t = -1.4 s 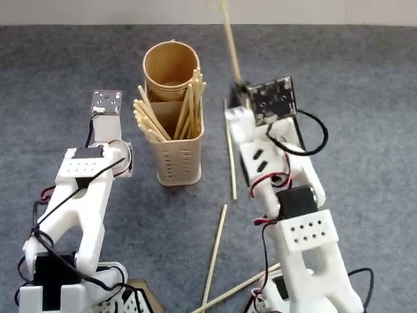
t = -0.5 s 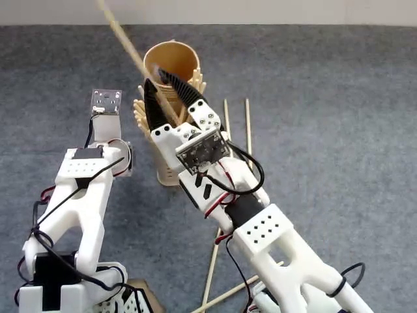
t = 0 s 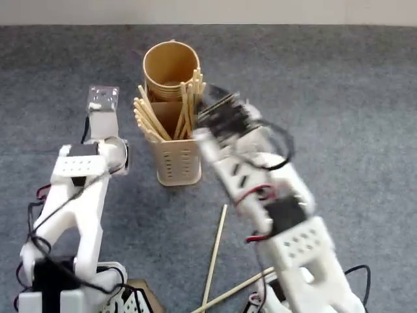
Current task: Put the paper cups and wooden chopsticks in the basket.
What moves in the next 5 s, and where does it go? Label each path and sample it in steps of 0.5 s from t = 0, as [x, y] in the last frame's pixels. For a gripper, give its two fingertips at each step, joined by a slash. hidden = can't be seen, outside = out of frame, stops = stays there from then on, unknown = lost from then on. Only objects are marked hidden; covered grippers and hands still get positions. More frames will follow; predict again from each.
wooden chopstick: [214, 260] [214, 260] [214, 260] [214, 260] [214, 260] [214, 260] hidden hidden hidden hidden [165, 68]
left gripper: [115, 162]/[108, 162] [123, 167]/[116, 165] [131, 172]/[124, 168] [135, 186]/[127, 179] [160, 221]/[150, 208] [203, 244]/[194, 230] [212, 237]/[206, 230] [227, 195]/[223, 191] [211, 104]/[207, 100] [167, 45]/[162, 43] [170, 36]/[162, 34]
right gripper: [197, 104]/[210, 87] [234, 148]/[248, 137] [272, 192]/[286, 187] [292, 221]/[306, 219] [291, 227]/[305, 225] [294, 229]/[308, 229] [292, 229]/[306, 228] [291, 227]/[305, 226] [290, 225]/[304, 225] stops

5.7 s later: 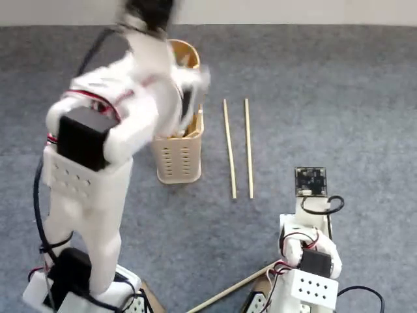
beige plastic basket: [175, 115] [174, 121] [188, 129] [172, 110] [167, 104] stops
stack of brown paper cups: [173, 70] [171, 82] [187, 101] [163, 68] [156, 59] stops
wooden chopstick: [176, 101] hidden hidden hidden hidden [185, 96] stops
left gripper: [186, 104]/[166, 96] [186, 165]/[170, 153] [196, 182]/[181, 170] [186, 141]/[170, 129] [180, 145]/[164, 132] [183, 231]/[174, 214] [189, 282]/[188, 265] [194, 293]/[195, 276] [199, 297]/[201, 280] [188, 222]/[179, 206] [109, 168]/[90, 162]
right gripper: [291, 226]/[306, 226] [341, 225]/[354, 231] [368, 223]/[380, 232] [365, 221]/[378, 230] [366, 222]/[379, 231] [384, 230]/[393, 240] [398, 243]/[406, 256] [402, 244]/[409, 256] [403, 240]/[410, 252] [347, 223]/[360, 228] [293, 225]/[308, 222]

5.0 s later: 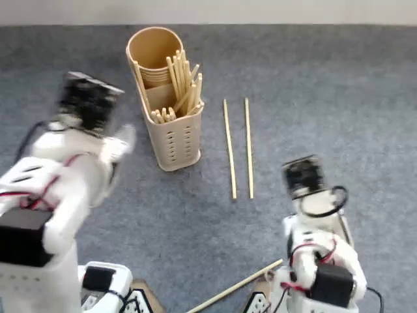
wooden chopstick: [231, 289] [231, 289] [231, 289] [231, 289] [232, 289] [232, 290] [233, 290] [233, 290] [233, 290] [223, 289] [218, 284]
left gripper: [109, 168]/[90, 162] [44, 181]/[27, 185] [31, 183]/[14, 188] stops
right gripper: [293, 225]/[308, 222] [245, 255]/[252, 242] [223, 290]/[223, 273] [221, 299]/[219, 281] [223, 299]/[220, 282] [225, 297]/[222, 282] [227, 296]/[223, 283] [228, 295]/[225, 286] [229, 295]/[225, 288] [225, 291]/[223, 286] [222, 287]/[220, 281]

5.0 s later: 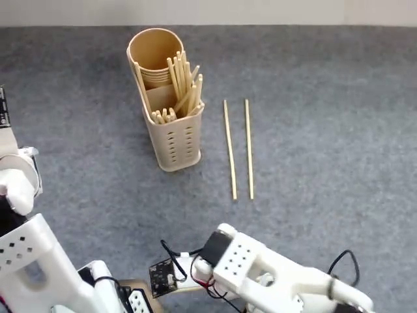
wooden chopstick: [218, 284] [213, 194] [208, 104] [201, 36] [191, 73] [189, 110] stops
wooden chopstick: [231, 149] [231, 149] [231, 149] [231, 149] hidden [231, 149] [231, 149] [232, 149] [232, 149] [227, 129] [214, 81]
wooden chopstick: [250, 149] hidden hidden hidden hidden [250, 149] [248, 149] [244, 149] [240, 149] [232, 129] [218, 81]
left gripper: [33, 183]/[16, 188] [56, 185]/[40, 189] [80, 188]/[64, 191] [100, 190]/[84, 192] [101, 190]/[85, 192] [101, 190]/[85, 192] [101, 191]/[86, 192] [102, 191]/[86, 193] stops
right gripper: [222, 287]/[220, 281] [215, 196]/[216, 191] [208, 104]/[212, 101] [199, 39]/[206, 37] [196, 75]/[209, 72] [221, 116]/[241, 111] [239, 152]/[260, 146] [237, 155]/[253, 150] [235, 157]/[245, 154] [227, 140]/[236, 138] [211, 92]/[222, 91]

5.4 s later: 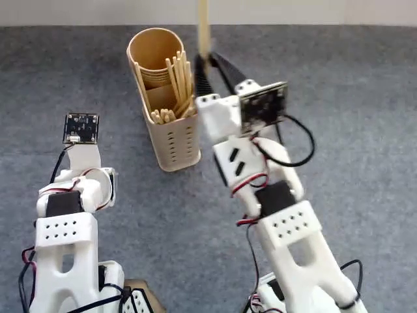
wooden chopstick: [203, 42] [195, 62] [188, 82] [182, 98] stops
wooden chopstick: [207, 42] [195, 45] [184, 48] [175, 51] [175, 54] [175, 56] [173, 59] [167, 66] [168, 67] [173, 66] [184, 65]
left gripper: [104, 195]/[88, 196] [104, 195]/[88, 196] [104, 195]/[88, 196] [104, 180]/[88, 181] [106, 106]/[89, 107] [108, 33]/[90, 33] [171, 16]/[160, 13] [170, 28]/[165, 27] [175, 34]/[169, 32] [156, 36]/[147, 35] [104, 45]/[90, 47]
right gripper: [199, 55]/[211, 53] [188, 60]/[200, 57] [176, 66]/[189, 61] [174, 82]/[187, 76] [205, 138]/[219, 132] [237, 194]/[251, 188] [229, 187]/[241, 181] [229, 187]/[241, 181] [229, 187]/[241, 181] [227, 184]/[238, 178] [221, 178]/[231, 172]

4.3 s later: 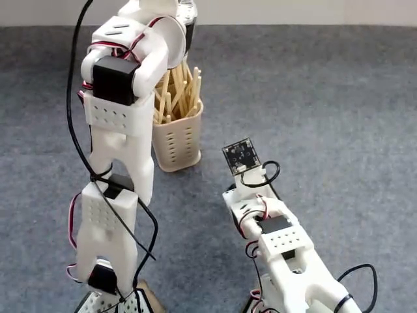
beige plastic basket: [167, 104] [167, 104] [167, 104] [164, 105] [162, 107] [160, 108] [157, 109] [153, 108] [157, 109] stops
stack of brown paper cups: [156, 59] [156, 59] [156, 59] [157, 59] [158, 60] [160, 61] [160, 62] [156, 62] [162, 62] [167, 61] [164, 61]
wooden chopstick: [180, 99] [180, 99] [180, 99] [174, 102] [168, 104] [162, 107] [156, 107] [152, 107] [157, 108] [164, 107] [162, 107]
wooden chopstick: [185, 96] [185, 96] [185, 96] [179, 99] [173, 102] [167, 104] [161, 106] [158, 107] [164, 107] stops
wooden chopstick: [189, 110] [189, 110] [189, 110] [184, 111] [178, 113] [173, 114] [168, 114] [162, 113] [168, 114] [173, 113] [171, 112]
wooden chopstick: [182, 98] [182, 98] [182, 98] [176, 100] [170, 103] [164, 106] [158, 107] [149, 107] [155, 107] stops
wooden chopstick: [168, 67] [179, 65] [190, 64] [190, 67] [190, 70] [190, 73] [171, 73] [156, 103] [162, 104] stops
left gripper: [177, 33]/[169, 30] [125, 42]/[113, 42] [73, 51]/[56, 55] [90, 67]/[76, 69] [108, 82]/[97, 83] [125, 98]/[117, 98] [125, 100]/[117, 100] [118, 103]/[110, 103] [128, 103]/[120, 103] [115, 95]/[108, 95] [63, 73]/[55, 76]
right gripper: [229, 187]/[241, 181] [223, 180]/[234, 174] [217, 173]/[227, 168] [210, 154]/[220, 150] [204, 135]/[213, 131] [197, 116]/[206, 112] [187, 129]/[195, 125] [206, 123]/[214, 119] [193, 126]/[201, 122] [200, 121]/[208, 118] [231, 95]/[240, 91]

